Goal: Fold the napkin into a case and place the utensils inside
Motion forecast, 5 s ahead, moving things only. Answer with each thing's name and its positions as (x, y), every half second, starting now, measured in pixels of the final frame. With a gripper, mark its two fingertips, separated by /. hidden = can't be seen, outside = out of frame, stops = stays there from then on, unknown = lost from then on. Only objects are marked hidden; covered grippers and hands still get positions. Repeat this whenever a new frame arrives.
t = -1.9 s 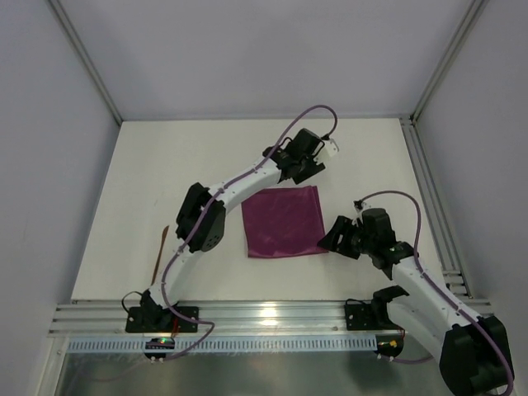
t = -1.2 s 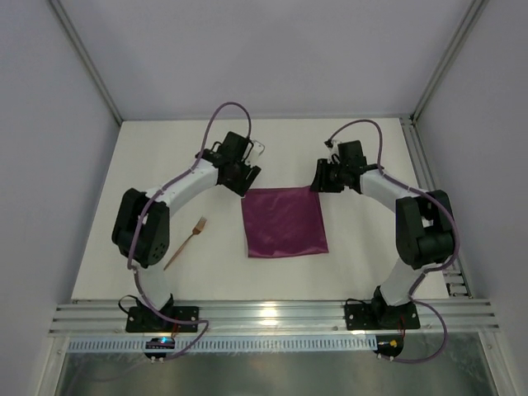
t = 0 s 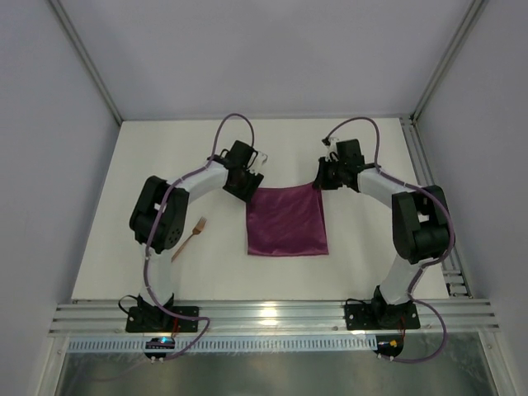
robot's left gripper: (238, 194)/(250, 201) (239, 190)/(251, 197) (244, 186)/(255, 192) (250, 189)/(259, 194) (257, 190)/(262, 192) (261, 191)/(261, 191) (261, 190)/(261, 190) (280, 199)/(280, 199) (318, 230)/(318, 230) (324, 251)/(324, 251) (327, 250)/(329, 253)
robot's right gripper: (313, 187)/(313, 187) (323, 192)/(323, 192) (326, 192)/(326, 192) (324, 194)/(333, 196) (326, 193)/(336, 195) (327, 194)/(336, 195) (327, 200)/(336, 201) (327, 202)/(336, 203) (337, 196)/(346, 198) (338, 206)/(347, 209) (337, 209)/(347, 211)

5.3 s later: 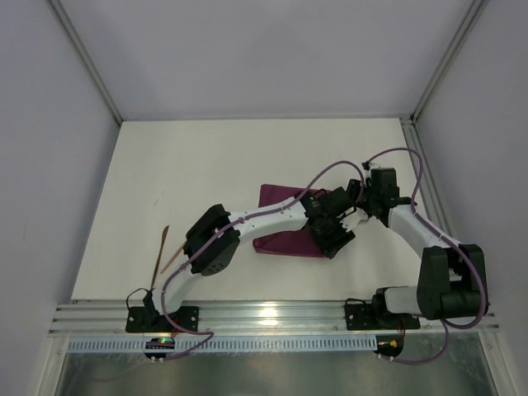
purple cloth napkin: (294, 221) (294, 221) (294, 221) (294, 221) (293, 220) (289, 219) (287, 217) (285, 215) (280, 216) (275, 217) (274, 218)
robot's left gripper: (326, 249)/(333, 259) (280, 240)/(282, 243) (261, 239)/(262, 242) (259, 241)/(260, 243) (258, 231)/(262, 239) (264, 239)/(264, 262) (291, 228)/(293, 252) (294, 245)/(294, 245) (278, 234)/(278, 234) (270, 235)/(270, 235) (268, 239)/(268, 239)
robot's right gripper: (337, 208)/(347, 210) (322, 231)/(325, 231) (324, 251)/(325, 251) (323, 246)/(336, 248) (320, 249)/(325, 251) (316, 252)/(316, 252) (312, 243)/(312, 243) (312, 242)/(312, 242) (324, 216)/(333, 217) (299, 249)/(306, 232) (287, 245)/(295, 224)

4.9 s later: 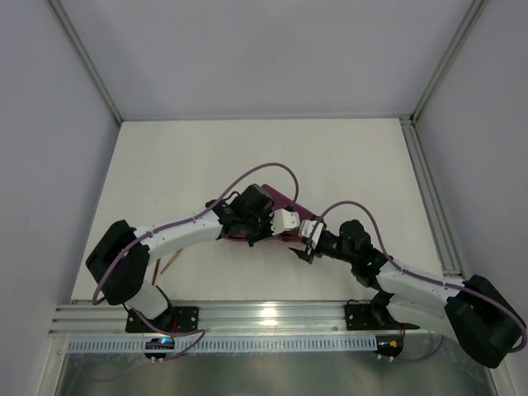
purple cloth napkin: (274, 218) (273, 219) (271, 218) (271, 217) (271, 217) (267, 216) (245, 215) (213, 215) (184, 215) (226, 224) (250, 223)
robot's left gripper: (268, 238)/(268, 238) (267, 239)/(267, 239) (268, 233)/(268, 234) (256, 224)/(262, 243) (237, 226)/(240, 232) (228, 226)/(228, 226) (208, 187)/(208, 187) (153, 174)/(153, 174) (156, 169)/(156, 169) (224, 175)/(224, 175) (261, 184)/(261, 185)
robot's right gripper: (289, 246)/(296, 225) (276, 240)/(280, 225) (276, 230)/(276, 230) (276, 222)/(276, 222) (279, 218)/(279, 218) (281, 220)/(281, 220) (259, 207)/(259, 207) (195, 209)/(195, 208) (194, 210)/(194, 210) (253, 218)/(253, 218) (287, 234)/(288, 235)

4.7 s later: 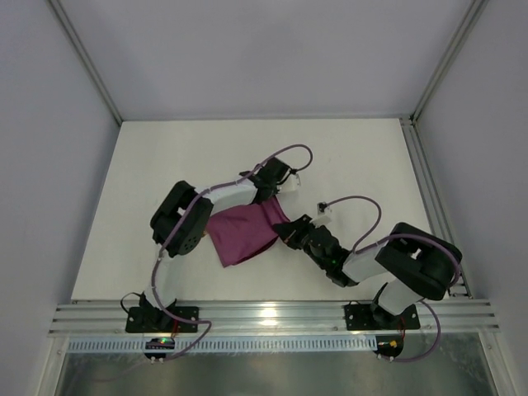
purple cloth napkin: (246, 229) (255, 216) (259, 210) (259, 210) (258, 208) (261, 211) (266, 217) (275, 230) (279, 234) stops
robot's left gripper: (252, 182)/(252, 182) (261, 171)/(262, 176) (265, 151)/(268, 169) (237, 161)/(246, 173) (238, 223)/(244, 243) (242, 235)/(244, 257) (236, 234)/(239, 256) (229, 213)/(240, 232) (227, 199)/(242, 212) (239, 249)/(236, 276) (244, 249)/(239, 270)
robot's right gripper: (274, 226)/(274, 226) (294, 245)/(294, 246) (306, 226)/(317, 231) (297, 195)/(310, 195) (293, 211)/(305, 210) (302, 218)/(302, 218) (310, 233)/(310, 233) (317, 257)/(317, 257) (311, 224)/(323, 225) (308, 223)/(320, 220) (306, 228)/(317, 225)

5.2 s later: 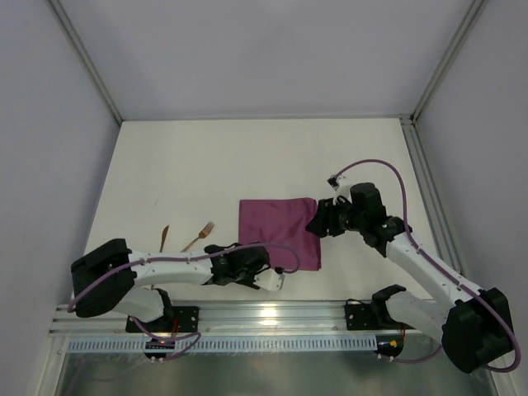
purple cloth napkin: (279, 234) (280, 234) (280, 233) (279, 233) (279, 233) (279, 234) (278, 235) (278, 237) (277, 237) (275, 240) (273, 243)
robot's left gripper: (245, 251)/(241, 268) (244, 263)/(244, 263) (240, 249)/(240, 249) (242, 249)/(242, 249) (241, 252)/(241, 252) (242, 253)/(242, 253) (243, 254)/(243, 254) (239, 254)/(239, 254) (238, 255)/(238, 255) (234, 251)/(233, 261) (242, 242)/(240, 272)
robot's right gripper: (307, 228)/(317, 224) (305, 226)/(315, 221) (292, 257)/(296, 239) (280, 284)/(282, 265) (265, 274)/(277, 251) (260, 278)/(274, 253) (257, 267)/(269, 250) (277, 268)/(284, 258) (285, 266)/(286, 265) (279, 269)/(279, 269) (280, 273)/(280, 273)

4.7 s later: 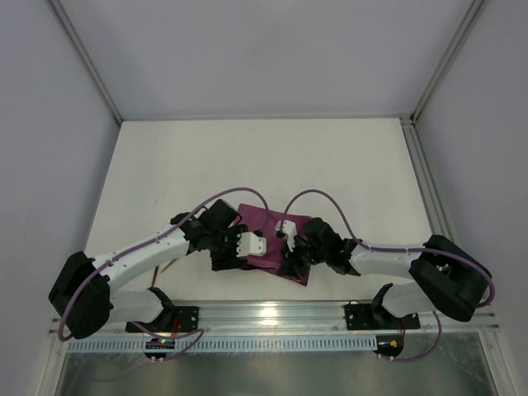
robot's left gripper: (233, 247)/(232, 268) (252, 249)/(249, 279) (255, 258)/(255, 262) (254, 263)/(254, 263) (253, 257)/(253, 257) (251, 258)/(251, 258) (250, 259)/(250, 259) (249, 261)/(249, 261) (245, 254)/(245, 262) (243, 249)/(244, 264) (242, 257)/(242, 258)
robot's right gripper: (278, 272)/(278, 272) (279, 273)/(279, 273) (278, 271)/(278, 271) (278, 270)/(281, 260) (287, 271)/(292, 256) (281, 285)/(285, 259) (279, 294)/(286, 266) (281, 267)/(282, 267) (289, 269)/(289, 269) stops

